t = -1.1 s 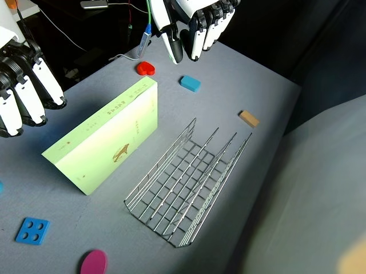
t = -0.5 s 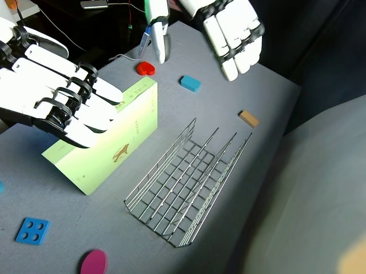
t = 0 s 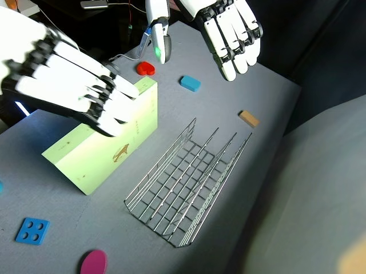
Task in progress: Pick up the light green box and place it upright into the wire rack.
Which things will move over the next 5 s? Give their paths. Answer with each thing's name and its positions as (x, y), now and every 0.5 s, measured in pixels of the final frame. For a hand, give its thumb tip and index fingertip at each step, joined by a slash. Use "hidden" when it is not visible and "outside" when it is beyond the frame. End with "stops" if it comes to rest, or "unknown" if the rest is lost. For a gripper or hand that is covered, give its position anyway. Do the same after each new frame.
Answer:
light green box: (105, 134) (105, 134) (105, 134) (105, 134) (105, 134) (102, 134) (100, 135) (104, 133) (134, 146) (163, 140) (177, 134)
left robot hand: (80, 66)/(137, 94) (97, 83)/(162, 102) (98, 90)/(161, 109) (99, 98)/(159, 116) (100, 104)/(155, 121) (102, 109)/(140, 121) (105, 107)/(139, 118) (110, 96)/(154, 110) (146, 110)/(188, 124) (175, 107)/(211, 119) (185, 103)/(217, 114)
right robot hand: (163, 62)/(230, 79) (189, 56)/(250, 67) (191, 56)/(252, 66) (194, 56)/(254, 66) (196, 56)/(255, 66) (196, 56)/(255, 66) (197, 56)/(254, 66) (197, 56)/(253, 66) (198, 57)/(253, 67) stops

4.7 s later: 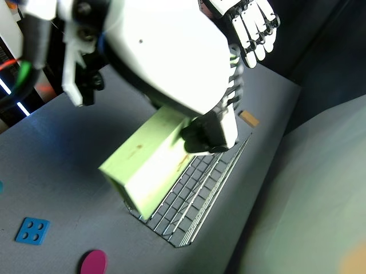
light green box: (174, 134) (179, 134) (182, 141) (180, 148) (179, 156) (176, 161) (174, 164) (176, 159) stops
left robot hand: (184, 103)/(218, 114) (186, 103)/(216, 114) (189, 114)/(214, 123) (184, 124)/(210, 134) (180, 133)/(205, 144) (175, 140)/(200, 151) (174, 143)/(199, 154) (170, 140)/(210, 153) (160, 134)/(220, 147) (119, 130)/(179, 140) (79, 125)/(137, 132)
right robot hand: (197, 57)/(252, 67) (196, 57)/(249, 68) (196, 57)/(250, 68) (195, 57)/(250, 68) (195, 57)/(250, 67) (195, 57)/(250, 67) (195, 58)/(250, 68) (195, 57)/(250, 67) (193, 57)/(249, 67) (191, 57)/(234, 68) (189, 56)/(220, 68)

